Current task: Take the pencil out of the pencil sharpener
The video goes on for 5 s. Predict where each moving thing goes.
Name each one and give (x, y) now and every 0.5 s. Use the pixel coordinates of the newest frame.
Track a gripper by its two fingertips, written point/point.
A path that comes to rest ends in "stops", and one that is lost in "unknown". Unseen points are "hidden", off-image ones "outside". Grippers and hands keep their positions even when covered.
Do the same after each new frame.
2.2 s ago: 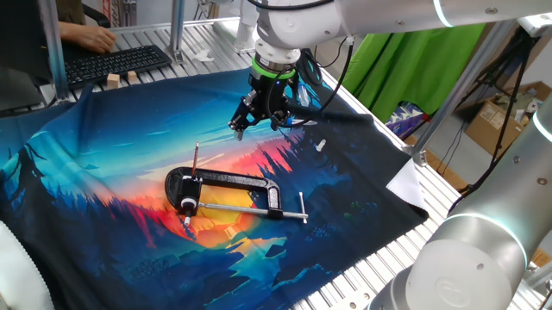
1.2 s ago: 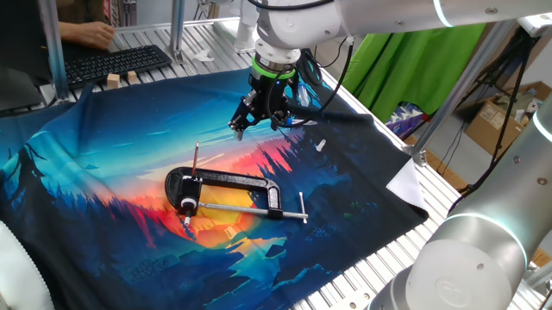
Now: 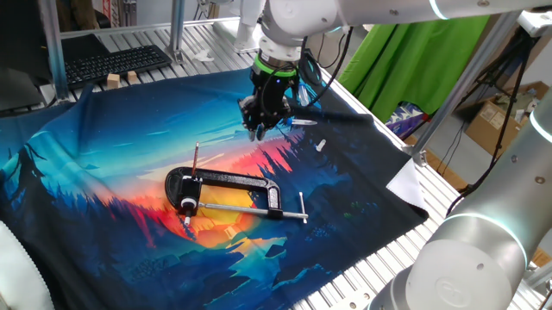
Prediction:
gripper: (252, 140)/(258, 140) (251, 142)/(251, 142) (241, 144)/(241, 144) (225, 145)/(232, 146) (210, 145)/(218, 146) (201, 147)/(208, 149) (199, 148)/(206, 150) (199, 148)/(207, 150) (199, 148)/(208, 150) (193, 145)/(213, 152) (193, 146)/(213, 152)

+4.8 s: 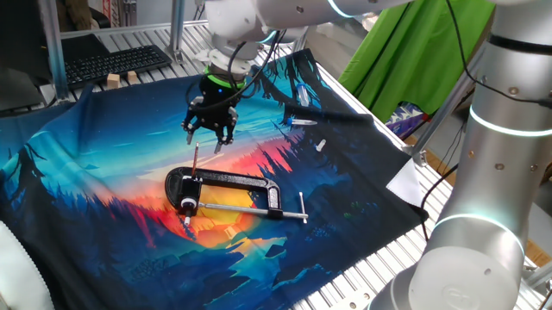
gripper: (192, 145)/(212, 152) (193, 146)/(213, 152) (193, 145)/(213, 152) (193, 145)/(213, 152) (191, 143)/(214, 150) (194, 142)/(217, 149) (194, 144)/(214, 150) (192, 149)/(207, 154) (190, 153)/(205, 158) (188, 156)/(203, 161) (187, 158)/(202, 163)

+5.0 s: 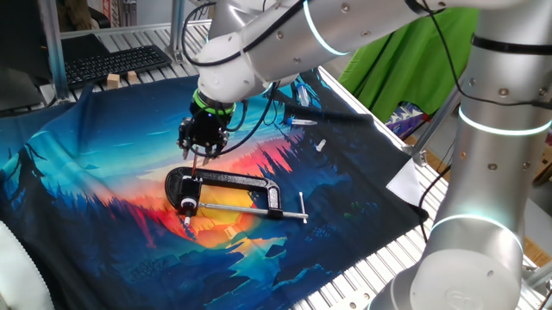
gripper: (187, 159)/(202, 163) (187, 159)/(202, 163) (189, 160)/(198, 162) (190, 160)/(198, 162) (193, 161)/(195, 161) (193, 160)/(195, 160) (192, 158)/(194, 158) (190, 157)/(193, 157) (191, 153)/(193, 154) (190, 151)/(193, 151) (189, 146)/(192, 147)

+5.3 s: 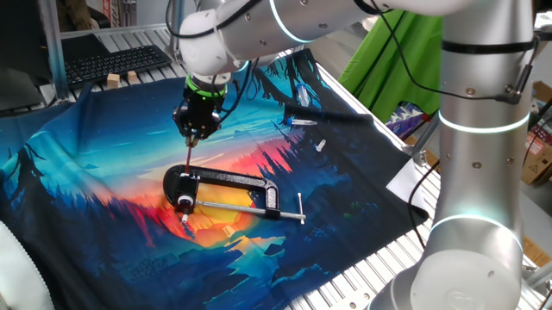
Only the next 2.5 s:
red pencil: (189, 154) (189, 149) (195, 146) (206, 145) (216, 146) (221, 146)
gripper: (189, 145)/(191, 145) (188, 138)/(190, 138) (192, 135)/(194, 135) (201, 131)/(203, 131) (212, 130)/(214, 130) (211, 131)/(217, 129)

